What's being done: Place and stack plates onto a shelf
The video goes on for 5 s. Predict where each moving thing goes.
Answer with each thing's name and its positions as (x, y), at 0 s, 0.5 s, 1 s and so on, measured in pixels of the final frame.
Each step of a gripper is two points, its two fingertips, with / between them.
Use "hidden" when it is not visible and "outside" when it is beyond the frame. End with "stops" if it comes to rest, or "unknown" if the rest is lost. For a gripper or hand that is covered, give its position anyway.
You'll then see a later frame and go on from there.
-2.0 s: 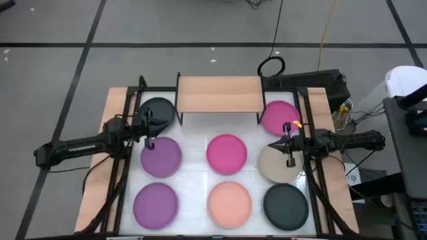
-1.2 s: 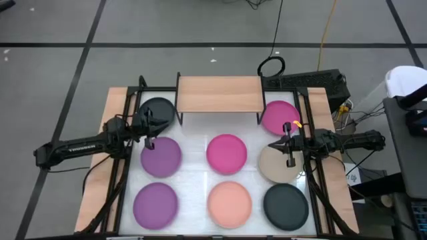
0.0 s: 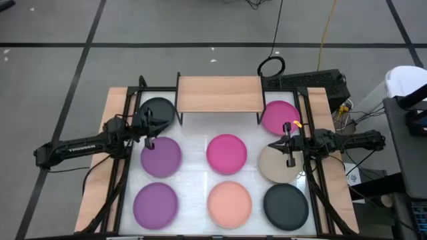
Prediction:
robot's right gripper: (268, 146)/(268, 146) (268, 145)/(268, 145) (272, 140)/(272, 140) (278, 120)/(278, 120) (281, 107)/(281, 107) (259, 116)/(259, 116) (268, 123)/(271, 118) (278, 133)/(281, 128) (275, 134)/(278, 130) (265, 128)/(269, 125) (264, 126)/(269, 123)

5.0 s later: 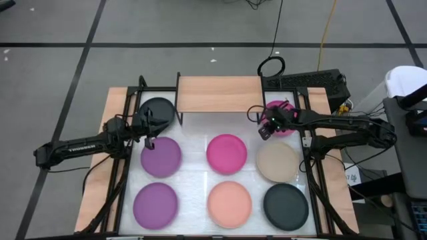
pink plate: (279, 119) (280, 118) (281, 117) (281, 114) (284, 101) (282, 85) (262, 86) (242, 88) (238, 90) (238, 93) (239, 94)
robot's right gripper: (264, 126)/(269, 123) (268, 129)/(273, 126) (271, 131)/(273, 129) (268, 123)/(268, 123) (271, 110)/(271, 110) (270, 88)/(270, 88) (244, 90)/(244, 90) (233, 103)/(233, 103) (232, 106)/(233, 105) (231, 110)/(232, 108) (224, 115)/(225, 109)

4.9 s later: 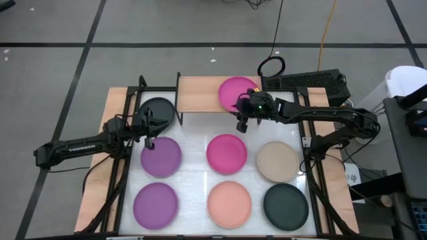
purple plate: (161, 157) (161, 157) (161, 157) (161, 157) (161, 157) (161, 157) (161, 157) (161, 157) (161, 157) (163, 158) (173, 156)
robot's left gripper: (169, 122)/(169, 125) (169, 122)/(169, 125) (169, 122)/(169, 125) (169, 121)/(169, 124) (170, 123)/(170, 126) (171, 137)/(171, 141) (174, 142)/(173, 145) (173, 139)/(172, 142) (175, 136)/(172, 144) (174, 140)/(173, 143) (178, 136)/(178, 136)
robot's right gripper: (229, 112)/(230, 107) (222, 141)/(221, 134) (223, 147)/(222, 140) (223, 144)/(222, 138) stops

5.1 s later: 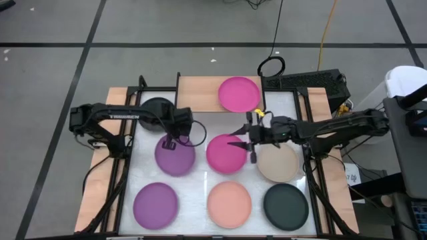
purple plate: (175, 155) (205, 117) (226, 95) (236, 86) (236, 89) (236, 92) stops
robot's left gripper: (179, 134)/(179, 134) (200, 93)/(200, 93) (219, 71)/(219, 71) (224, 68)/(225, 69) (225, 67)/(226, 70) (220, 57)/(222, 63) (188, 87)/(188, 92) (176, 126)/(176, 130) stops
robot's right gripper: (228, 142)/(228, 135) (245, 139)/(245, 132) (257, 135)/(256, 128) (257, 135)/(256, 128) (257, 135)/(257, 128) (255, 136)/(255, 129) (255, 137)/(254, 130) (237, 140)/(237, 133) (253, 158)/(254, 152) (258, 167)/(260, 163) (259, 167)/(261, 165)

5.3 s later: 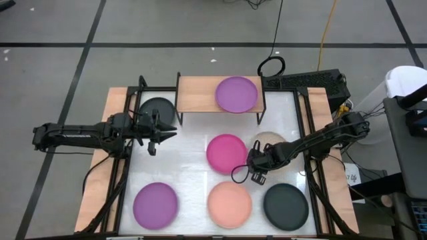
beige plate: (269, 152) (259, 127) (248, 102) (242, 87) (243, 87) (242, 88) stops
robot's left gripper: (177, 129)/(177, 133) (177, 129)/(177, 133) (177, 128)/(176, 132) (177, 128)/(176, 133) (177, 128)/(176, 133) (177, 128)/(176, 133) (177, 128)/(176, 133) (170, 118)/(171, 121) (163, 123)/(165, 126) (163, 127)/(165, 131) (163, 127)/(167, 133)
robot's right gripper: (258, 167)/(259, 166) (257, 159)/(257, 159) (246, 133)/(246, 133) (235, 102)/(235, 102) (237, 104)/(237, 104) (236, 107)/(236, 106) (235, 108)/(237, 104) (237, 111)/(239, 103) (237, 133)/(238, 125) (242, 137)/(243, 129) (245, 135)/(246, 127)

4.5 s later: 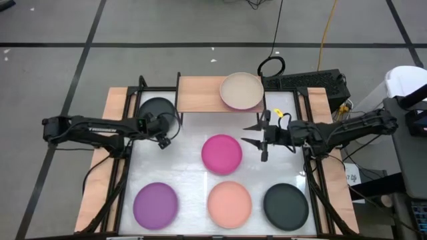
dark gray plate: (156, 114) (156, 114) (155, 117) (149, 107) (189, 93) (229, 88) (242, 89) stops
robot's left gripper: (163, 127)/(165, 131) (163, 127)/(167, 133) (166, 129)/(166, 129) (160, 120)/(161, 120) (188, 111)/(188, 112) (223, 110)/(223, 110) (233, 106)/(233, 108) (232, 100)/(231, 108) (210, 105)/(212, 117) (190, 139)/(190, 147) (188, 136)/(189, 144)
robot's right gripper: (242, 137)/(243, 129) (245, 135)/(246, 127) (244, 136)/(245, 128) (244, 137)/(245, 129) (246, 128)/(248, 121) (251, 123)/(254, 115) (251, 123)/(254, 115) (251, 123)/(254, 116) (251, 125)/(253, 117) (249, 126)/(251, 119) (241, 133)/(242, 125)

